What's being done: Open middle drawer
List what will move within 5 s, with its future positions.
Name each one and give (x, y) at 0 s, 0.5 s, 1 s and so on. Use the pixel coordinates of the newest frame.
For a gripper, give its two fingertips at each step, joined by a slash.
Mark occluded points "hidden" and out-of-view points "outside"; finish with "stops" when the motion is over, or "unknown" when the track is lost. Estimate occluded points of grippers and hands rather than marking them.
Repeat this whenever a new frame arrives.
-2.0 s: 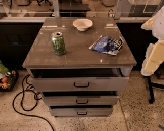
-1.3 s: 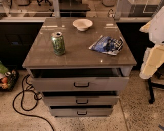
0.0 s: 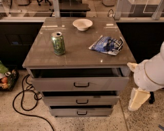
robot gripper: (128, 64)/(132, 109) (126, 73)/(128, 119) (125, 77)/(127, 122) (115, 82)/(114, 123) (106, 85)/(105, 123) (105, 88)/(100, 123) (105, 88)/(99, 123) (105, 93)/(102, 128) (103, 96)/(105, 130) (99, 99)/(103, 130) (96, 100)/(101, 130)

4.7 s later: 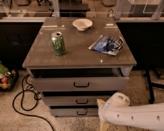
robot gripper: (98, 100)/(103, 130) (95, 100)/(100, 130) (92, 101)/(98, 130) (88, 100)/(94, 129) (85, 98)/(90, 127) (82, 99)/(87, 127) (81, 99)/(85, 128) (80, 99)/(85, 128) stops

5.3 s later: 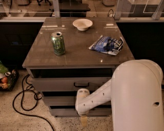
gray drawer with black handle: (81, 100) (81, 100) (81, 101) (81, 104) (81, 105) (81, 106) (81, 107) (81, 110) stops
robot gripper: (81, 98)/(84, 127) (82, 100)/(84, 118) (82, 103)/(83, 106) (83, 109)/(83, 112) (83, 110)/(83, 112) (83, 112)/(83, 114) (83, 114)/(83, 117) (83, 120)/(83, 123) (83, 121)/(83, 123) (83, 119)/(83, 124) (83, 116)/(84, 129)

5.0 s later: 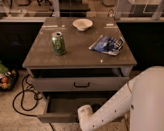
robot gripper: (83, 116)/(84, 129) (82, 114)/(85, 130) (82, 111)/(86, 130) (81, 109)/(86, 130) (80, 108)/(85, 130) (82, 109)/(88, 130) (82, 113)/(85, 127) (82, 118)/(83, 121) (83, 118)/(83, 120) (85, 117)/(86, 118) (91, 112)/(91, 113)

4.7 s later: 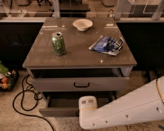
gray drawer with black handle: (81, 106) (81, 106) (81, 106) (81, 106) (81, 106) (81, 106) (81, 106) (81, 106) (81, 106) (81, 109) (81, 111)
robot gripper: (87, 115)/(87, 117) (93, 110)/(93, 111) (96, 107)/(96, 108) (97, 105)/(98, 107) (99, 104)/(100, 105) (99, 104)/(99, 106) (99, 104)/(99, 106) (99, 104)/(99, 106) (99, 104)/(99, 106) (101, 109)/(101, 110) (102, 113)/(102, 114)

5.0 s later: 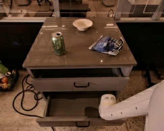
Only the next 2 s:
gray drawer with black handle: (81, 111) (81, 114) (81, 116) stops
robot gripper: (102, 113)/(102, 114) (103, 118)/(103, 120) (103, 120)/(104, 121) (103, 119)/(104, 122) (103, 117)/(105, 126)

